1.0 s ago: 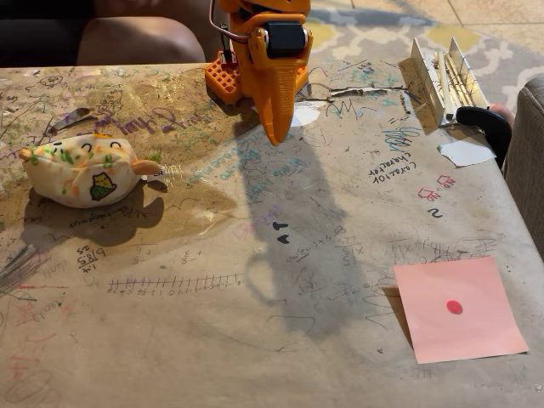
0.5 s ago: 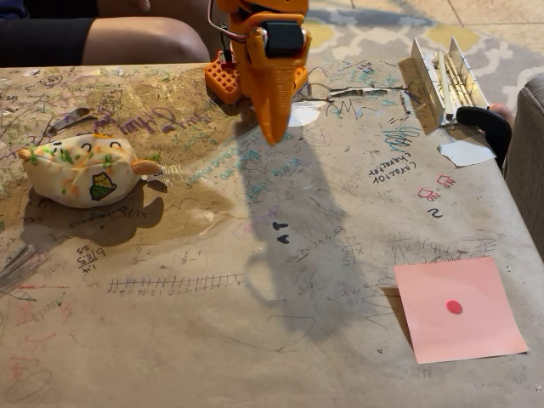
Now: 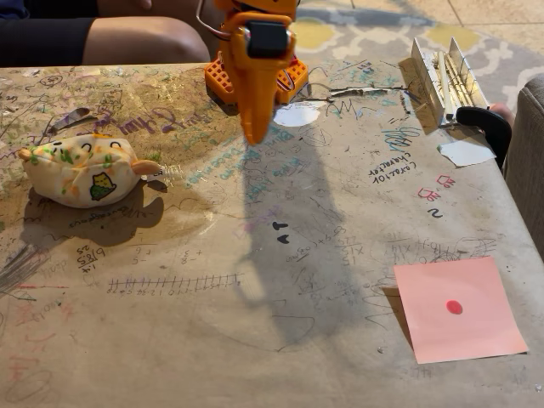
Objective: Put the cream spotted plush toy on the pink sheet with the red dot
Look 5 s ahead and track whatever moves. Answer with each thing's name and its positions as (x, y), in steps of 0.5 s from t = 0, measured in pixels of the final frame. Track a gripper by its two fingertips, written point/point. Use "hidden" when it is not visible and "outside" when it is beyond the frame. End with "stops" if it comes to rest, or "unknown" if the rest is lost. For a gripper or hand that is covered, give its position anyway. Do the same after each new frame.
cream spotted plush toy: (83, 170) (83, 170) (83, 171) (80, 175) (79, 176) (101, 160) (249, 23) hidden hidden hidden (445, 256)
orange robot gripper: (252, 145)/(257, 140) (129, 138)/(133, 133) (87, 154)/(100, 136) (76, 185)/(88, 155) (69, 201)/(83, 169) (98, 167)/(110, 146) outside outside outside outside (266, 99)/(264, 92)

